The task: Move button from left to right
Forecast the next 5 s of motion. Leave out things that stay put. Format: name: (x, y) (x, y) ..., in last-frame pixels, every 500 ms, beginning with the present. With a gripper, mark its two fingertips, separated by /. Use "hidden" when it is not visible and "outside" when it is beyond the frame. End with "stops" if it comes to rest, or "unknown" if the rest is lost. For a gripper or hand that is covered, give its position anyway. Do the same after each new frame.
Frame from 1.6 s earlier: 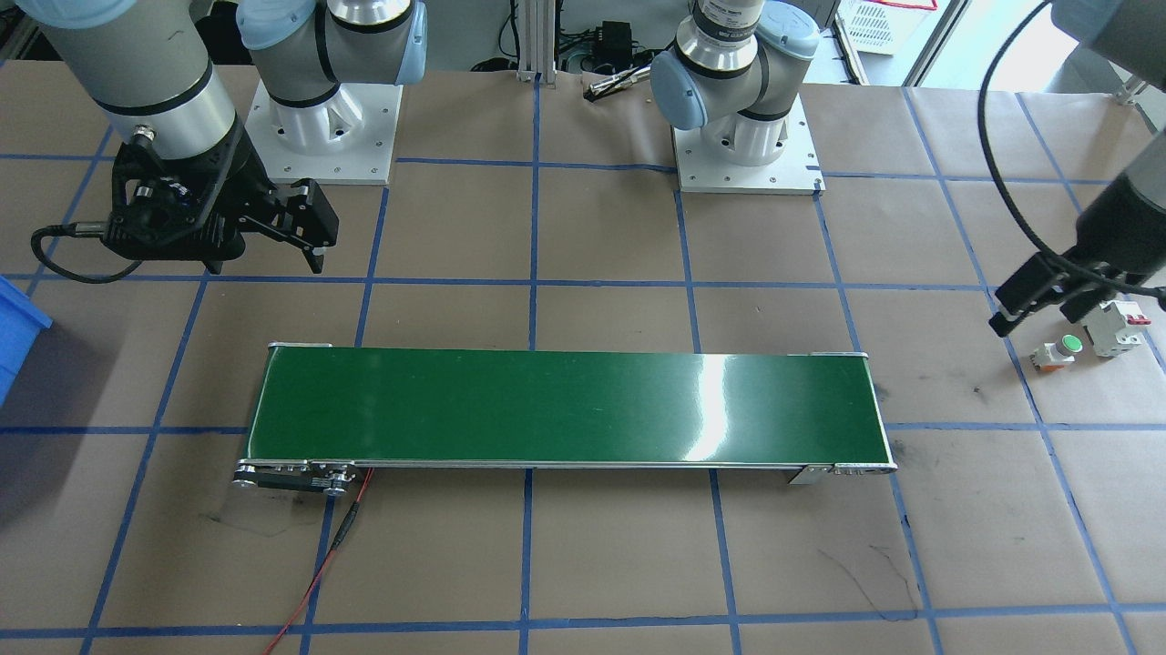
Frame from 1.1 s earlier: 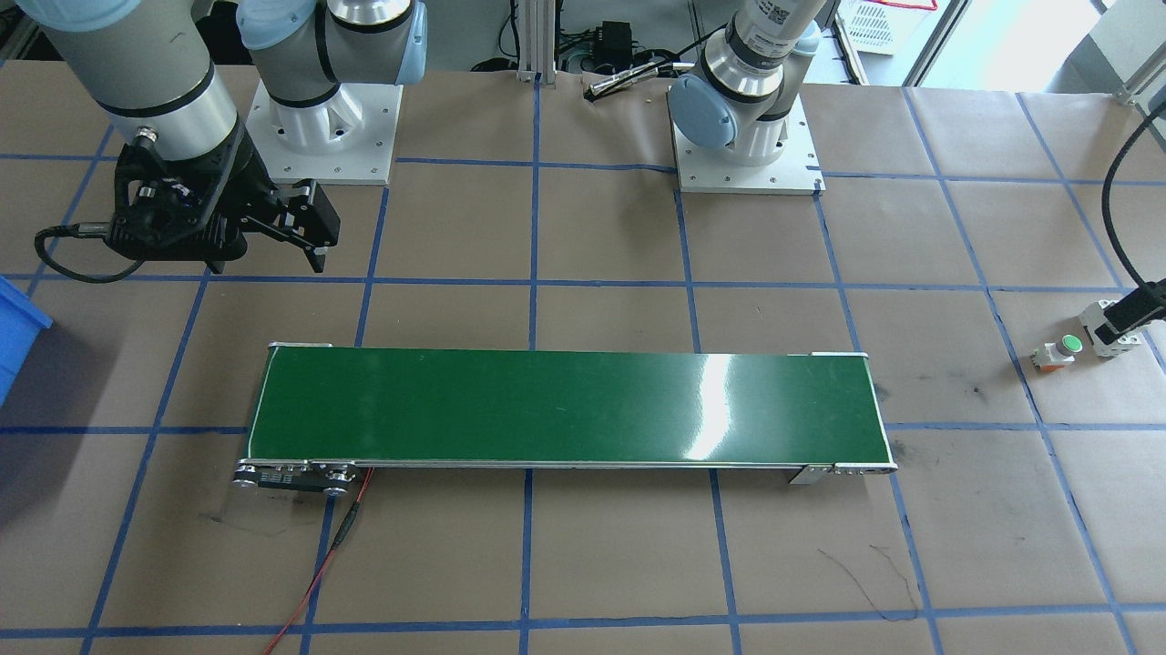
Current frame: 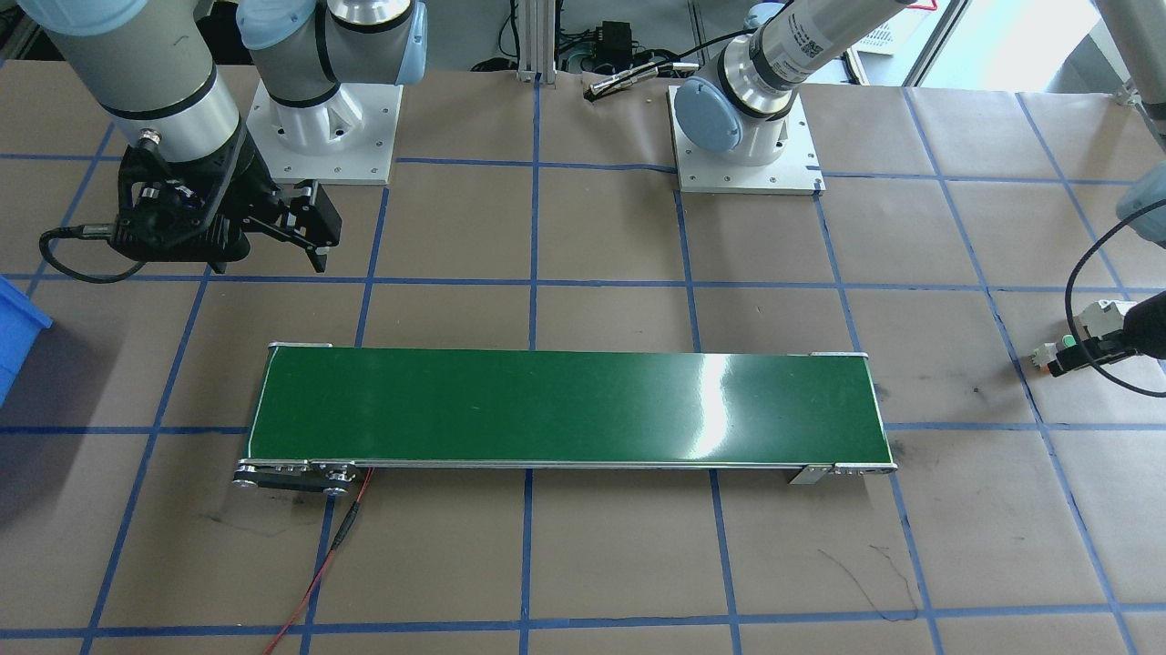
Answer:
green push button: (1055, 353) (1055, 353) (1055, 353) (1062, 349) (1040, 362) (983, 393) (933, 409) (889, 412) (865, 410) (856, 406) (826, 404)
robot's left gripper: (1111, 360)/(1059, 372) (1086, 351)/(1036, 363) (1055, 355)/(1055, 355) (1059, 354)/(1059, 354) (1089, 344)/(1089, 344) (1020, 384)/(1020, 384) (924, 412)/(924, 412) (878, 415)/(878, 415) (874, 403)/(864, 402) (903, 399)/(836, 398) (901, 388)/(831, 391)

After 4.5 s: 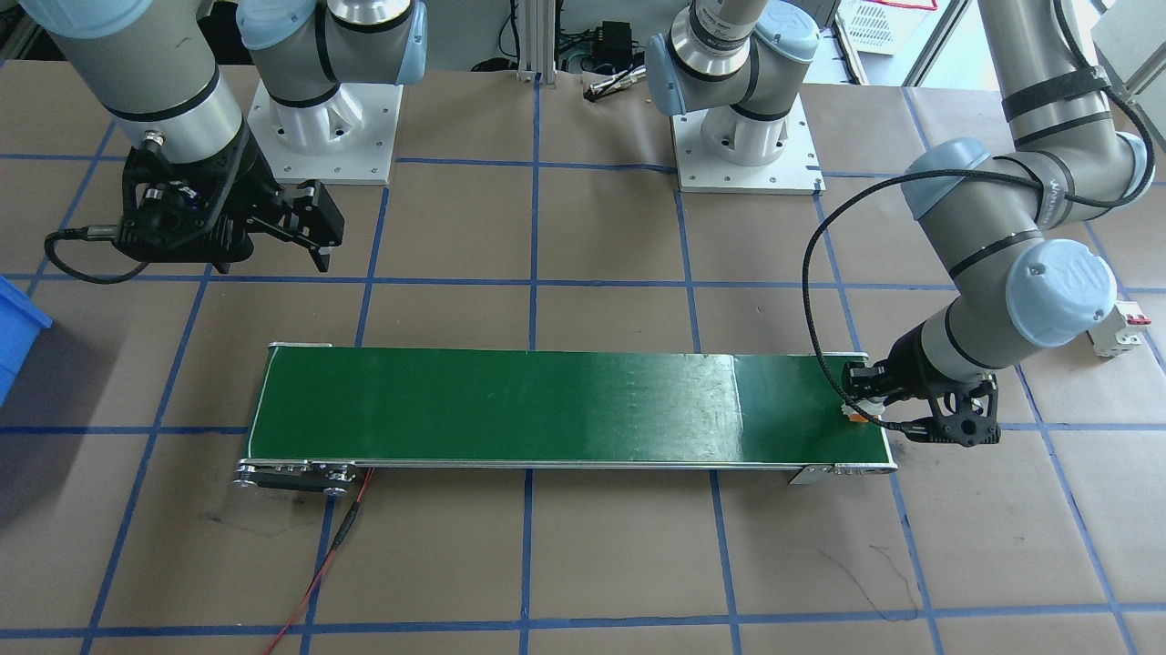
green push button: (858, 406) (828, 404) (798, 402) (764, 402) (728, 402) (693, 402) (655, 401) (618, 400) (581, 400) (544, 400) (505, 400)
robot's left gripper: (903, 399)/(836, 398) (900, 390)/(831, 392) (886, 334)/(812, 340) (869, 308)/(790, 311) (875, 302)/(795, 305) (876, 293)/(796, 296) (877, 292)/(797, 295) (877, 292)/(797, 296) (878, 293)/(798, 297) (890, 292)/(811, 298) (894, 293)/(815, 299)
robot's right gripper: (323, 264)/(231, 265) (323, 264)/(231, 265) (323, 264)/(231, 265) (323, 266)/(231, 267) (320, 272)/(228, 273) (325, 285)/(235, 286) (348, 314)/(263, 317) (381, 369)/(305, 376) (403, 377)/(330, 385) stops

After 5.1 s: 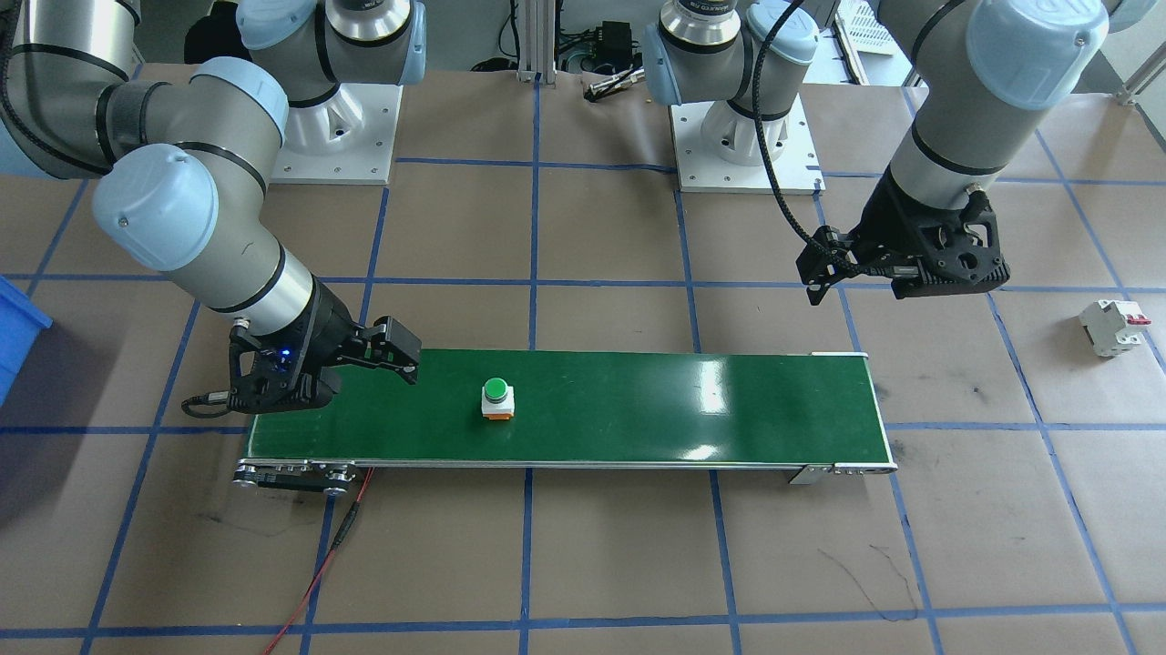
green push button: (497, 400) (457, 400) (420, 400) (386, 400) (319, 402) (166, 406) hidden hidden hidden hidden hidden
robot's left gripper: (894, 293)/(815, 299) (899, 293)/(820, 300) (901, 294)/(823, 301) (908, 293)/(830, 301) stops
robot's right gripper: (414, 376)/(342, 385) (428, 380)/(359, 388) (436, 392)/(374, 399) (385, 403)/(382, 403) (352, 405)/(352, 405) (197, 417)/(197, 417) outside outside outside outside outside

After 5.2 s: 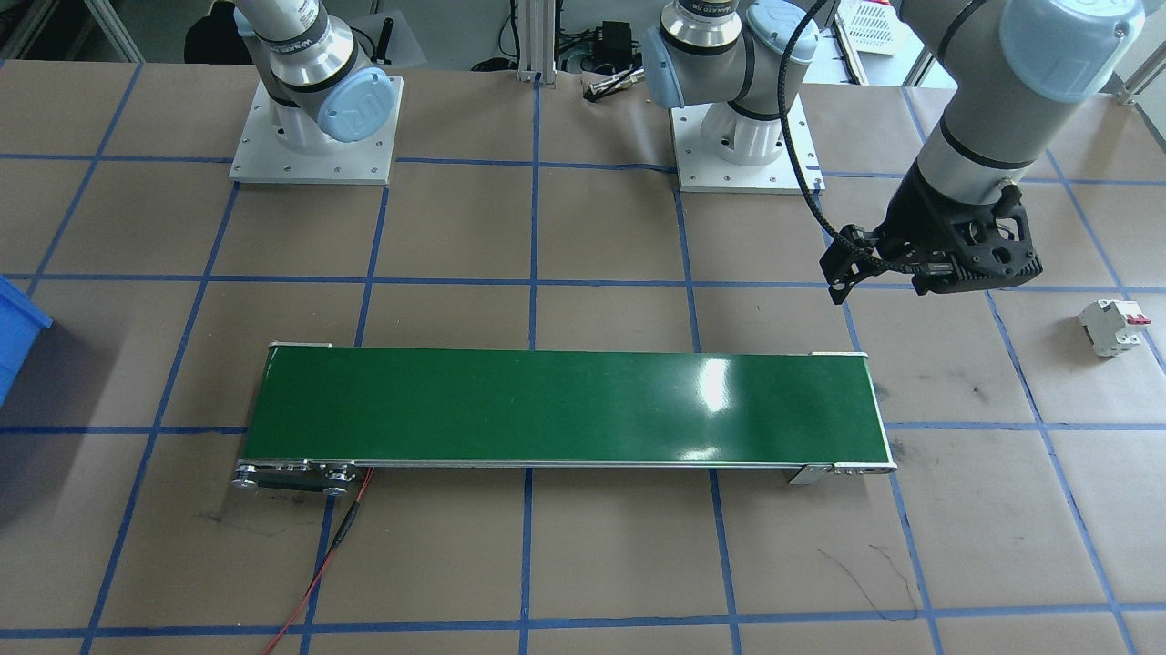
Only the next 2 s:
robot's right gripper: outside outside (78, 258)/outside (214, 232)/(115, 230) (292, 226)/(194, 220)

